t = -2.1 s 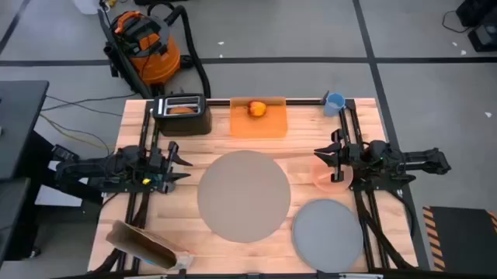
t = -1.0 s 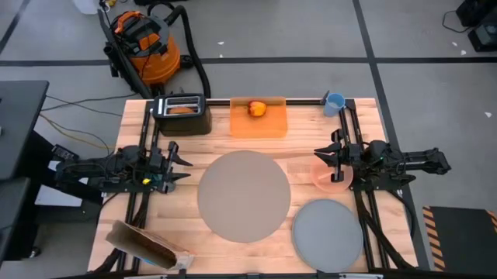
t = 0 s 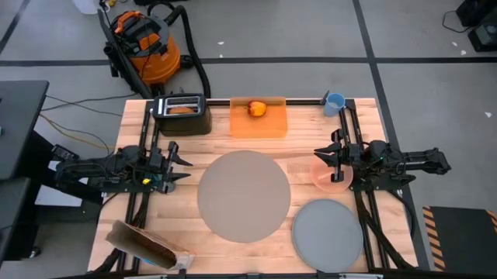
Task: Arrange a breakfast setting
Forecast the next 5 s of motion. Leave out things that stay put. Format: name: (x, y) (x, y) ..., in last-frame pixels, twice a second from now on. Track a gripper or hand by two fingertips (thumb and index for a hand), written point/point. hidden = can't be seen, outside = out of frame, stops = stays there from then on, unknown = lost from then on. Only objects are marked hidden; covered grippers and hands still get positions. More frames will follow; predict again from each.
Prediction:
robot's left gripper: (193, 166)/(191, 175) (193, 166)/(190, 174) (193, 165)/(191, 173) (187, 151)/(187, 160) (186, 139)/(186, 149) (198, 134)/(198, 143) (202, 146)/(203, 153) (200, 141)/(200, 148) (199, 137)/(201, 143) (198, 132)/(201, 138) (199, 129)/(201, 137)
robot's right gripper: (313, 152)/(313, 150) (313, 152)/(313, 150) (313, 151)/(313, 149) (316, 135)/(317, 132) (298, 127)/(298, 126) (286, 146)/(286, 146) (304, 165)/(307, 164) (305, 169)/(313, 166) (308, 169)/(317, 166) (306, 171)/(317, 169) (308, 174)/(313, 174)

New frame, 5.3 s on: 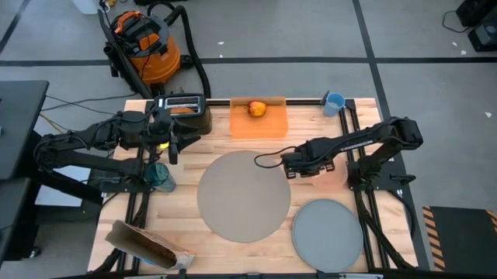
pink bowl: (327, 170) (284, 162) (253, 168) (251, 173) (261, 167) (262, 170) stops
round beige placemat: (244, 196) (244, 196) (244, 196) (245, 194) (256, 187) stops
robot's left gripper: (199, 129)/(201, 137) (200, 128)/(201, 136) (200, 127)/(202, 135) (200, 127)/(202, 135) (200, 127)/(202, 135) (200, 127)/(202, 134) (200, 127)/(202, 135) (200, 130)/(202, 137) (201, 140)/(201, 148) (199, 158)/(197, 167) (198, 166)/(196, 175)
robot's right gripper: (306, 174)/(306, 174) (274, 177)/(274, 177) (262, 189)/(262, 189) (262, 192)/(262, 192) (270, 187)/(270, 186) (272, 192)/(271, 191) (272, 193)/(271, 190) (276, 191)/(275, 184) (287, 226)/(294, 223) (287, 231)/(295, 231) (292, 236)/(299, 236)

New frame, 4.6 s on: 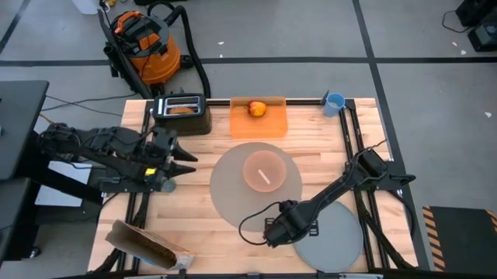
grey plate: (328, 236) (328, 236) (328, 236) (329, 237) (327, 238) (314, 240) (293, 238) (264, 242) (235, 231) (220, 215) (222, 215)
robot's left gripper: (198, 161)/(196, 170) (198, 168)/(196, 177) (209, 189)/(206, 199) (205, 201)/(201, 211) (205, 201)/(201, 211) (205, 200)/(200, 210) (208, 194)/(204, 204) (208, 191)/(205, 201) stops
robot's right gripper: (286, 232)/(294, 232) (293, 236)/(300, 236) (296, 236)/(300, 236) (297, 237)/(300, 237) (297, 239)/(297, 239) (288, 251)/(288, 251) (291, 267)/(291, 267) (286, 270)/(286, 269) (263, 253)/(263, 253) (248, 235)/(247, 234) (250, 236)/(248, 234)

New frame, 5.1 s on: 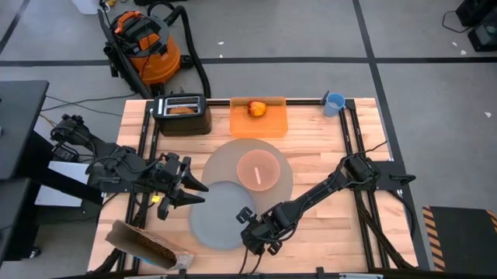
robot's left gripper: (209, 191)/(205, 200) (209, 191)/(205, 200) (210, 192)/(207, 201) (212, 198)/(208, 207) (212, 198)/(208, 207) (212, 197)/(208, 207) (212, 197)/(208, 207) (216, 187)/(213, 197) (222, 165)/(222, 174) (225, 134)/(227, 142) (228, 117)/(230, 124)
robot's right gripper: (251, 236)/(249, 235) (264, 231)/(263, 228) (269, 212)/(269, 209) (276, 207)/(277, 205) (279, 213)/(280, 211) (291, 183)/(292, 181) (282, 177)/(282, 175) (290, 168)/(291, 166) (306, 130)/(308, 128) (315, 110)/(323, 107) (322, 107)/(331, 105)

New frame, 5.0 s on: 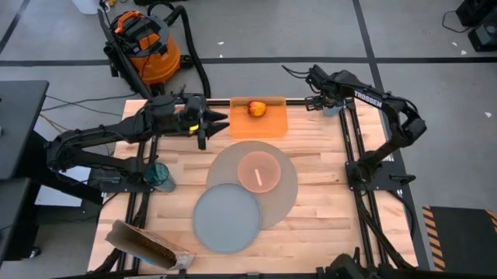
small blue cup: (334, 105) (334, 105) (334, 105) (331, 106) (316, 125) (296, 139) (287, 140) stops
robot's left gripper: (228, 117)/(230, 124) (231, 106)/(234, 112) (231, 101)/(234, 108) (231, 105)/(234, 111) (226, 104)/(228, 112) (225, 109)/(226, 116) (225, 114)/(226, 121) (225, 113)/(226, 121) (223, 112)/(224, 120) (217, 107)/(217, 115) (216, 103)/(217, 111)
robot's right gripper: (322, 107)/(331, 105) (323, 104)/(331, 103) (324, 104)/(326, 103) (324, 105)/(324, 105) (307, 127)/(307, 127) (286, 143)/(287, 143) (280, 144)/(280, 144) (277, 146)/(281, 144) (267, 138)/(275, 131) (255, 114)/(259, 102) (255, 117)/(258, 101)

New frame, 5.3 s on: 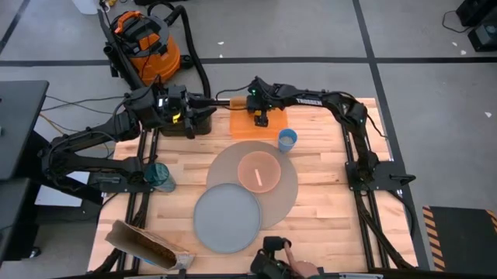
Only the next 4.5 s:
red and yellow apple: (257, 109) (255, 110) (254, 112) (253, 112) (249, 113) (244, 116) (240, 117) (241, 115) stops
human hand: (283, 265)/(286, 243) (283, 269)/(289, 248) (282, 274)/(292, 257) (279, 277)/(292, 265) (276, 277)/(289, 264) outside outside outside outside outside
robot's right gripper: (255, 117)/(257, 101) (256, 123)/(257, 107) (250, 118)/(260, 106) (247, 111)/(259, 99) (250, 118)/(261, 106) (247, 126)/(257, 115) (239, 123)/(253, 119) (238, 117)/(253, 111) (233, 119)/(248, 114) (238, 122)/(252, 115)

